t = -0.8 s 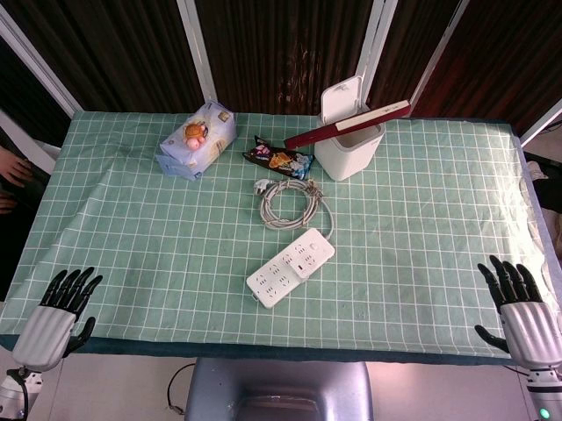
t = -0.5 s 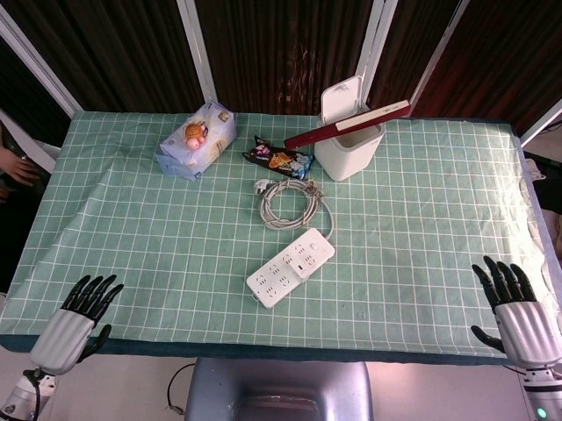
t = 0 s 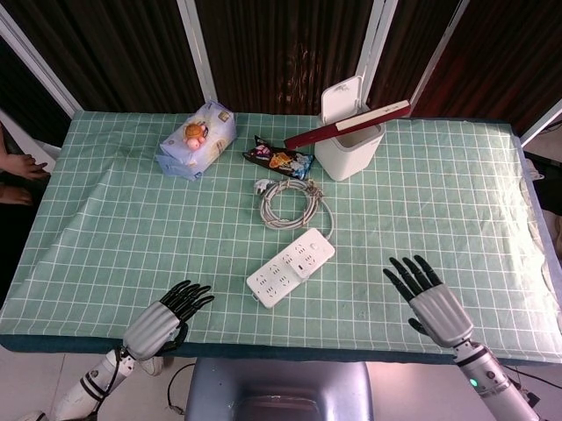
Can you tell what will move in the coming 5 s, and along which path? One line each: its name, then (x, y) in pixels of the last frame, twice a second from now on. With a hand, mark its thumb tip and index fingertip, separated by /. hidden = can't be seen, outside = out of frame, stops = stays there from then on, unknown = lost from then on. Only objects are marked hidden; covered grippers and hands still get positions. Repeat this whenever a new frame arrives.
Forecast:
left robot hand: (185, 325)/(213, 297) (224, 308)/(250, 282) (241, 310)/(267, 285) (251, 312)/(276, 288) stops
right robot hand: (410, 320)/(385, 270) (357, 306)/(323, 261) (345, 296)/(312, 252) (330, 289)/(297, 247) (314, 286)/(284, 250) (306, 282)/(281, 254) (304, 278)/(281, 256) (304, 277)/(282, 258) (304, 276)/(284, 257) stops

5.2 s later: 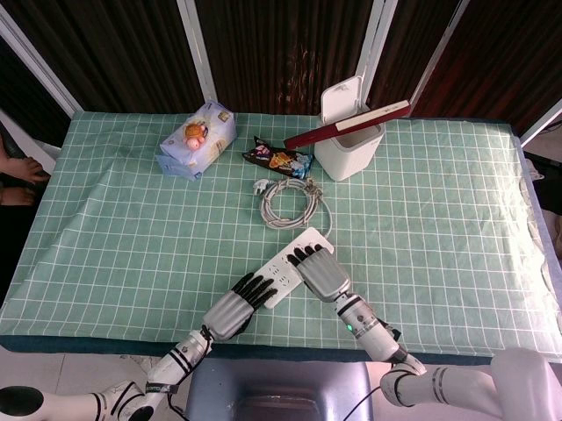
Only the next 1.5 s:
left robot hand: (251, 316)/(278, 291) (248, 310)/(276, 283) (234, 302)/(258, 274) (194, 302)/(216, 272)
right robot hand: (308, 275)/(288, 256) (341, 271)/(322, 250) (376, 282)/(364, 265) (412, 299)/(391, 254)

